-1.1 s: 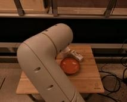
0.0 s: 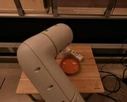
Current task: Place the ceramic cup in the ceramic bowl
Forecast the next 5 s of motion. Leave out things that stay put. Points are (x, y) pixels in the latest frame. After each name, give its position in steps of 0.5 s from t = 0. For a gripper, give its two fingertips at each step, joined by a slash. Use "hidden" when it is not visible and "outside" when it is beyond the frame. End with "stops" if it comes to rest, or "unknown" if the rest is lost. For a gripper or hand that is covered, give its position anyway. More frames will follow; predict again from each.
robot's right gripper: (35, 67)/(45, 61) (35, 67)/(45, 61) (35, 67)/(45, 61) (32, 65)/(43, 58) (42, 61)/(53, 54) (49, 56)/(60, 50) (50, 56)/(62, 50) (54, 52)/(64, 46) (52, 55)/(62, 51) (56, 56)/(63, 53) (62, 53)/(63, 53)

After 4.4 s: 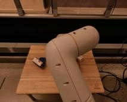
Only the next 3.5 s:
robot's right gripper: (55, 56)/(63, 53) (60, 54)/(62, 53) (66, 51)/(67, 51) (66, 54)/(67, 54) (64, 63)/(65, 63) (67, 64)/(68, 64) (64, 65)/(70, 63) (61, 65)/(73, 62)

